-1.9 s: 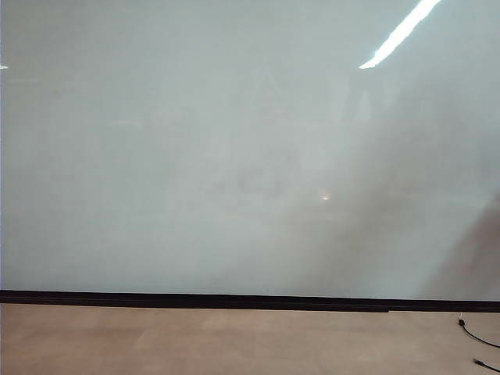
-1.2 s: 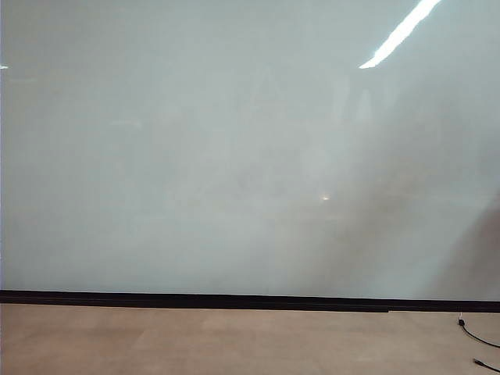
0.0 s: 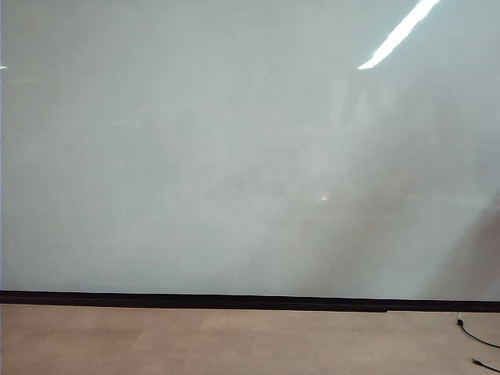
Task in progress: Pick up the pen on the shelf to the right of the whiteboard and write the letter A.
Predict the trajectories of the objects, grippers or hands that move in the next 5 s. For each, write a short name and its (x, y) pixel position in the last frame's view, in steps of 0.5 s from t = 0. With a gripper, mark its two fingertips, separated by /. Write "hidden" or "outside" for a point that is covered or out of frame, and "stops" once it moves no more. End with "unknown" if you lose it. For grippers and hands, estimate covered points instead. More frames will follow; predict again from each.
white marker pen with black tip: hidden hidden hidden hidden hidden hidden hidden hidden hidden (428, 96) (328, 116)
robot's right gripper: outside outside outside outside outside outside outside outside outside (432, 84)/(439, 83) (323, 112)/(327, 112)

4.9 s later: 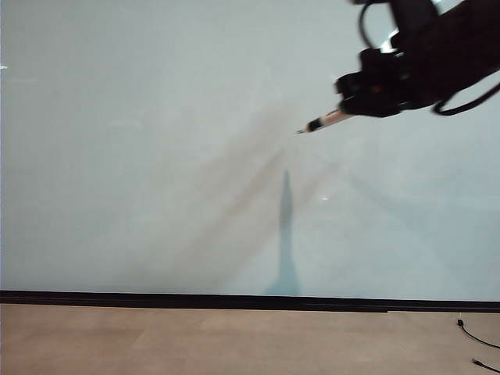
white marker pen with black tip: (337, 116) (290, 112) (280, 115) (279, 129) (284, 127) (285, 126) (293, 103) (302, 73) (306, 64) (309, 44) (309, 53)
robot's right gripper: (337, 109)/(342, 108) (287, 107)/(292, 106) (279, 107)/(284, 106) (282, 125)/(287, 123) (286, 122)/(290, 121) (288, 122)/(293, 121) (293, 102)/(297, 101) (306, 65)/(311, 64) (310, 57)/(315, 56) (309, 33)/(315, 33) (312, 38)/(317, 40)

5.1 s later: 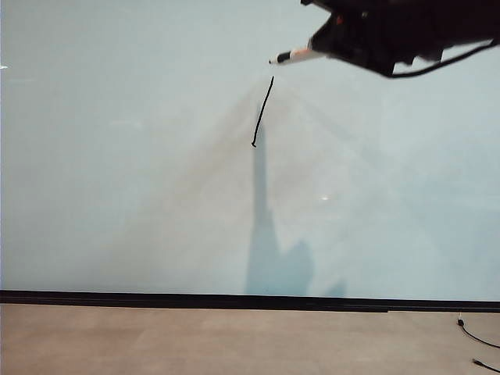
white marker pen with black tip: (309, 54) (311, 72) (309, 70) (309, 74) (315, 90) (319, 98) (330, 114) (339, 127) (341, 132) (322, 119) (300, 104)
robot's right gripper: (312, 44)/(317, 46) (309, 62)/(314, 64) (308, 63)/(313, 65) (311, 70)/(316, 72) (317, 88)/(322, 90) (319, 93)/(324, 95) (329, 110)/(334, 112) (337, 122)/(343, 124) (340, 129)/(345, 131) (322, 108)/(328, 111) (297, 85)/(302, 86)

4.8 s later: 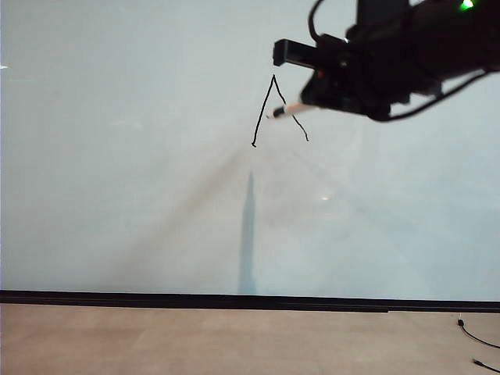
white marker pen with black tip: (304, 105) (295, 104) (291, 103) (295, 103) (302, 97) (311, 93) (321, 93) (391, 121) (441, 131) (484, 132) (496, 147)
robot's right gripper: (303, 101)/(308, 102) (292, 91)/(297, 91) (289, 97)/(294, 97) (295, 98)/(300, 98) (301, 92)/(306, 92) (312, 87)/(317, 87) (316, 85)/(322, 85) (386, 105)/(393, 105) (465, 134)/(471, 133) outside outside

